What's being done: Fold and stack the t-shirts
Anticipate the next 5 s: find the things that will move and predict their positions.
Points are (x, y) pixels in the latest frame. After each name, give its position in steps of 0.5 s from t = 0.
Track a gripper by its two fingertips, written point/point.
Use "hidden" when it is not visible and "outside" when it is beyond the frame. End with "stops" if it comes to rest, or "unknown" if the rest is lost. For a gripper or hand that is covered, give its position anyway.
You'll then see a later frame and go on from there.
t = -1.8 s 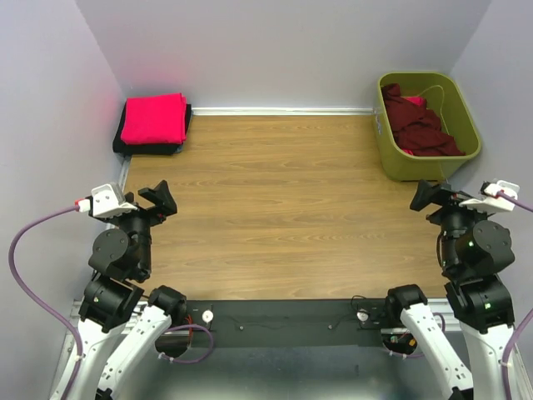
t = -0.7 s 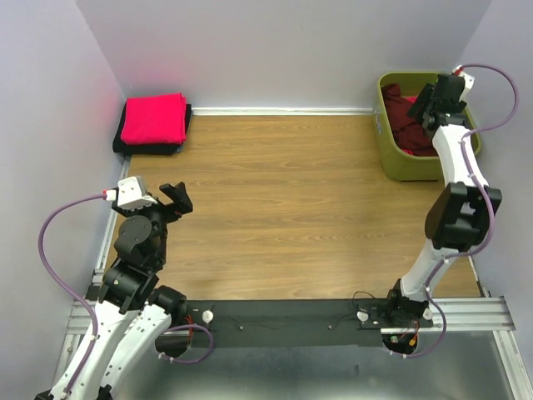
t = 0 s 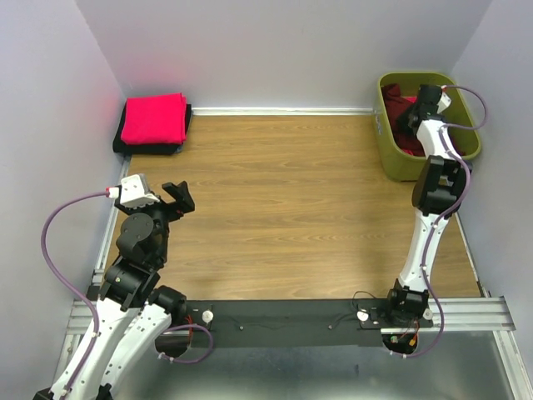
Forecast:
maroon t-shirt: (418, 127) (420, 113) (402, 95) (313, 144) (259, 180) (235, 198) (238, 197) (271, 207) stops
robot's left gripper: (154, 190)/(183, 181) (155, 189)/(185, 181) (155, 189)/(185, 181) (152, 189)/(182, 181) (151, 189)/(181, 181) (178, 191)/(206, 183) (184, 201)/(209, 190) (184, 201)/(208, 190) (213, 172)/(233, 170) (239, 171)/(257, 172) (242, 176)/(255, 177)
robot's right gripper: (397, 122)/(402, 127) (416, 100)/(416, 100) (421, 38)/(421, 38) (271, 92)/(271, 92) (233, 175)/(248, 170) (286, 200)/(294, 198) (308, 207)/(312, 207) (341, 232)/(347, 233) (332, 210)/(339, 211) (329, 214)/(336, 215) (330, 220)/(337, 220)

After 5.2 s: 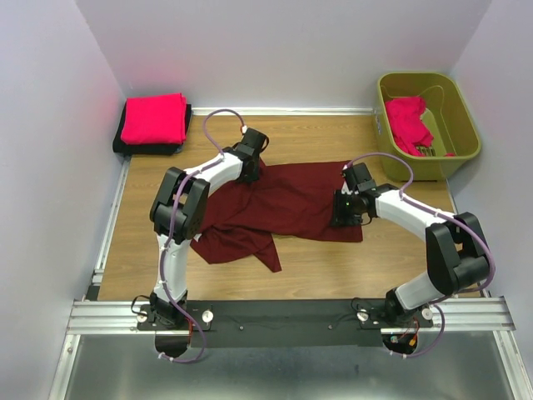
maroon t-shirt: (272, 208) (270, 207) (269, 211) (270, 211) (271, 212) (268, 218) (265, 225) stops
robot's left gripper: (246, 178)/(248, 179) (216, 163)/(216, 163) (186, 143)/(188, 143) (181, 166)/(199, 163) (208, 207)/(223, 205) (192, 221)/(207, 216) (217, 180)/(234, 178) (231, 176)/(246, 176) (229, 179)/(241, 179) (234, 177)/(239, 178) (229, 176)/(229, 176)
robot's right gripper: (331, 224)/(338, 225) (333, 229)/(341, 230) (338, 228)/(345, 230) (345, 216)/(352, 218) (335, 211)/(342, 213) (340, 236)/(349, 238) (339, 212)/(349, 214) stops

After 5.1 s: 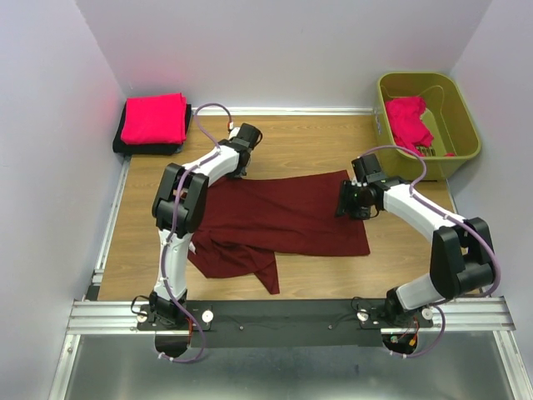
robot's left gripper: (227, 175)/(227, 175) (223, 172)/(223, 172) (213, 166)/(215, 166) (200, 152)/(200, 152) (190, 144)/(203, 144) (200, 153)/(213, 153) (207, 154)/(219, 154) (212, 155)/(221, 154) (218, 155)/(218, 155) (203, 165)/(203, 165) (191, 167)/(191, 167)
robot's right gripper: (336, 215)/(349, 218) (337, 219)/(349, 221) (339, 219)/(351, 222) (351, 222)/(362, 227) (358, 227)/(371, 231) (351, 212)/(363, 216) (347, 210)/(361, 214) (346, 210)/(359, 213) (344, 196)/(359, 199) (347, 176)/(363, 179) (344, 171)/(358, 173)

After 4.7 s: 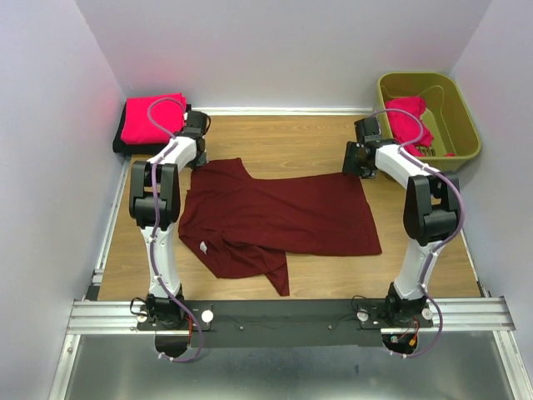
maroon t-shirt: (267, 217) (266, 217) (266, 216) (266, 216) (247, 154) (262, 79) (242, 133) (271, 193) (280, 210) stops
robot's left gripper: (193, 166)/(193, 166) (191, 166)/(191, 166) (192, 166)/(192, 166) (191, 166)/(191, 166) (166, 64)/(166, 64) (101, 33)/(101, 33) (17, 42)/(17, 42) (160, 60)/(160, 60) (201, 117)/(201, 117) (201, 120)/(201, 120) (198, 132)/(198, 132)
robot's right gripper: (346, 174)/(361, 177) (342, 171)/(357, 172) (340, 170)/(352, 171) (343, 169)/(343, 169) (355, 115)/(355, 115) (404, 61)/(404, 61) (450, 75)/(450, 75) (390, 119)/(390, 119) (365, 150)/(365, 150) (368, 145)/(368, 145) (371, 142)/(371, 142)

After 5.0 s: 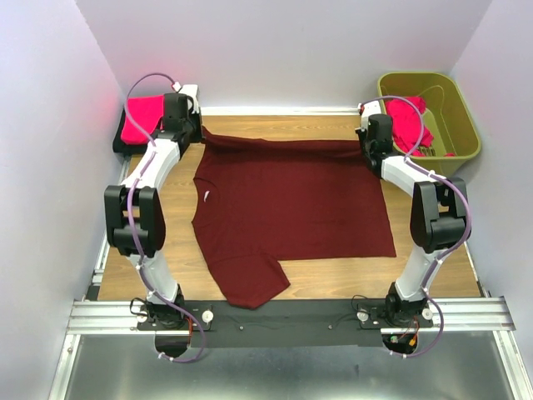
maroon t-shirt: (281, 210) (281, 213) (281, 218) (281, 220) (281, 221) (281, 221) (279, 221) (269, 221) (261, 219) stops
robot's left gripper: (198, 132)/(198, 132) (199, 153)/(199, 153) (199, 169)/(199, 169) (205, 193)/(205, 193) (190, 180)/(207, 174) (197, 170)/(212, 165) (199, 184)/(204, 182) (177, 186)/(182, 185) (165, 185)/(181, 179) (175, 197)/(188, 192) (177, 198)/(188, 195)
robot's right gripper: (371, 142)/(371, 142) (372, 143)/(372, 143) (372, 150)/(372, 150) (368, 160)/(374, 159) (359, 140)/(376, 138) (334, 160)/(347, 160) (332, 174)/(345, 176) (339, 174)/(352, 177) (347, 173)/(355, 177) (346, 180)/(349, 181) (355, 178)/(355, 178)

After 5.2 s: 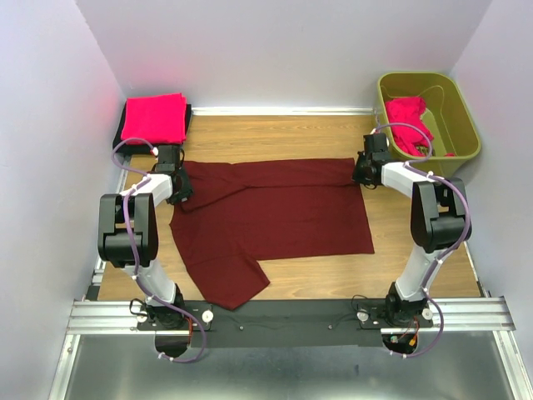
robot's left gripper: (177, 198)/(188, 195) (174, 198)/(189, 193) (196, 186)/(218, 183) (212, 173)/(233, 172) (220, 177)/(240, 177) (225, 184)/(244, 184) (212, 178)/(233, 176) (211, 172)/(228, 170) (217, 170)/(227, 168) (220, 175)/(227, 174) (224, 176)/(224, 176)
robot's right gripper: (356, 180)/(356, 180) (356, 182)/(364, 184) (312, 187)/(329, 187) (308, 199)/(329, 198) (311, 200)/(332, 198) (311, 200)/(332, 198) (312, 201)/(334, 199) (314, 205)/(336, 202) (314, 205)/(336, 203) stops

